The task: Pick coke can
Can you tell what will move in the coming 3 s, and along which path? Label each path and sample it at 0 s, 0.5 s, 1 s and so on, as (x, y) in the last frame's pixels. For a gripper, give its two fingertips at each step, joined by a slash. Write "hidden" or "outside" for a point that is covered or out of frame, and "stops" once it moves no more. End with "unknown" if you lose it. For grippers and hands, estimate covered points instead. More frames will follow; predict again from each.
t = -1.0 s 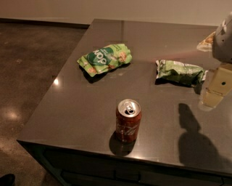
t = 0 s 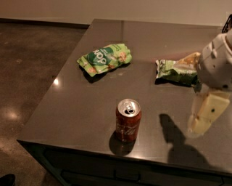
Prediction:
red coke can: (128, 121) (128, 121) (128, 121) (127, 121) (128, 116) (130, 108) (132, 101)
robot gripper: (174, 66)/(192, 135) (147, 87)/(164, 165) (127, 96)/(138, 176) (123, 89)/(128, 165) (122, 85)/(124, 148) (123, 83)/(124, 128) (124, 81)/(124, 108)

